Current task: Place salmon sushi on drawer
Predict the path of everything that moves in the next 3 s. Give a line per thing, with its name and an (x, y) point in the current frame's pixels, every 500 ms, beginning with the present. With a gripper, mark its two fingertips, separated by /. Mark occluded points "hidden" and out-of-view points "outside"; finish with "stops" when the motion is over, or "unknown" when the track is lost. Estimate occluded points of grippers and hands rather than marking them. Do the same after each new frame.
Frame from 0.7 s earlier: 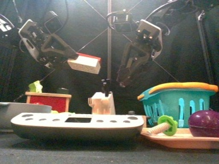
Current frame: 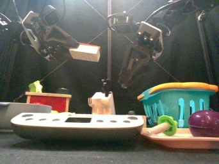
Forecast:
toy salmon sushi: (85, 52) (85, 50) (85, 47) (79, 58) (68, 70) (57, 83) (48, 92)
left gripper: (79, 45)/(75, 52) (79, 43)/(75, 50) (80, 40)/(76, 47) (76, 53)/(73, 59) (66, 65)/(63, 71) (56, 78)/(52, 84) (48, 88)/(44, 93)

